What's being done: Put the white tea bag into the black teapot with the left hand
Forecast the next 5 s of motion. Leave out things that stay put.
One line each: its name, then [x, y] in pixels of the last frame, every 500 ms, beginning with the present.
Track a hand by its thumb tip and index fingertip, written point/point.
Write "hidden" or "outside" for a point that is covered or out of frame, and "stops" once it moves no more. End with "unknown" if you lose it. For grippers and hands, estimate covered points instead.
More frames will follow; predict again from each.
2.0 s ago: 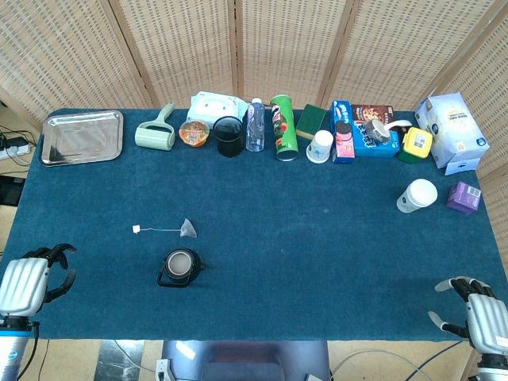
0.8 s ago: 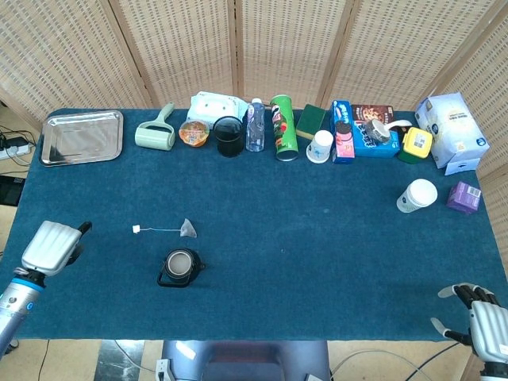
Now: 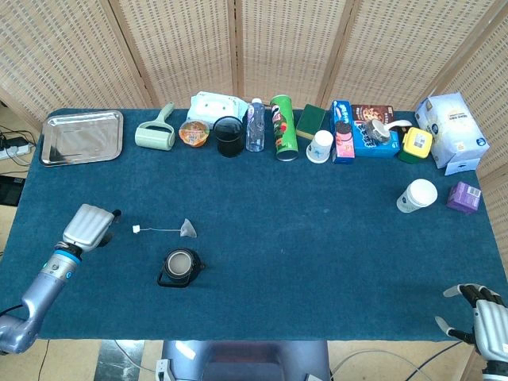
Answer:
white tea bag: [183, 229] [183, 229] [183, 229] [183, 229] [184, 229] [184, 229] [185, 229] [186, 229] [190, 225] [170, 236] [187, 242]
left robot hand: [112, 234]/[119, 217] [122, 233]/[129, 216] [128, 232]/[134, 217] [134, 231]/[140, 218] [138, 231]/[143, 219] [139, 230]/[143, 220] [139, 228]/[143, 221] [141, 222]/[142, 217] [147, 219]/[148, 215] [155, 224]/[156, 220] [162, 234]/[164, 231]
right robot hand: [436, 317]/[444, 294] [441, 317]/[449, 294] [445, 319]/[454, 297] [448, 321]/[458, 298] [449, 321]/[460, 299] stops

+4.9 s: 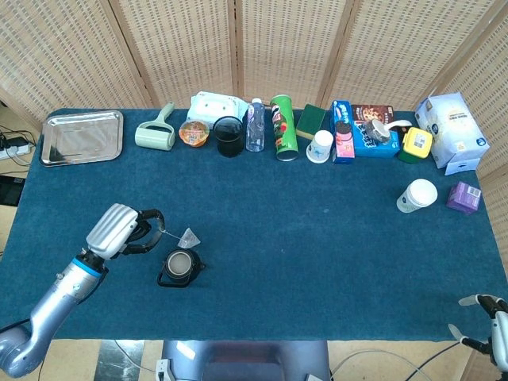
white tea bag: [187, 239] [185, 254] [182, 257] [180, 260] stops
left robot hand: [161, 232]/[163, 229] [167, 241]/[169, 238] [166, 245]/[168, 242] [163, 247]/[165, 244] [159, 252]/[162, 248] [166, 262]/[169, 259] [166, 268]/[169, 264] [152, 270]/[160, 238] [132, 267]/[143, 231] [133, 263]/[142, 246] [153, 265]/[164, 251]

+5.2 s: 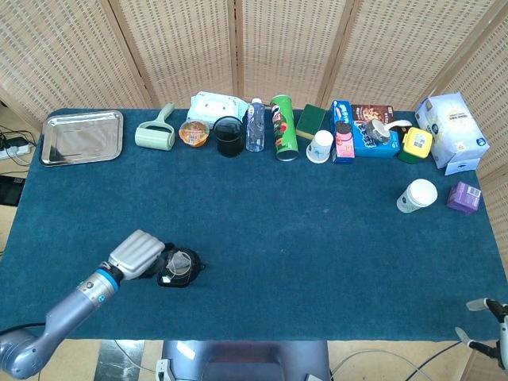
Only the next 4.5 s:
left robot hand: [161, 266]/[172, 253] [164, 268]/[175, 257] [167, 269]/[178, 260] [169, 269]/[181, 261] [175, 268]/[186, 261] [175, 269]/[185, 262] [172, 266]/[184, 257] [156, 256]/[167, 246] [108, 255]/[113, 240] [74, 268]/[71, 241]
right robot hand: [456, 327]/[467, 305] [458, 329]/[469, 306] [460, 329]/[471, 306] [461, 329]/[472, 307] [463, 329]/[474, 307] [463, 330]/[475, 308] [462, 329]/[474, 307] [458, 324]/[469, 302] [447, 315]/[457, 291] [441, 310]/[449, 284]

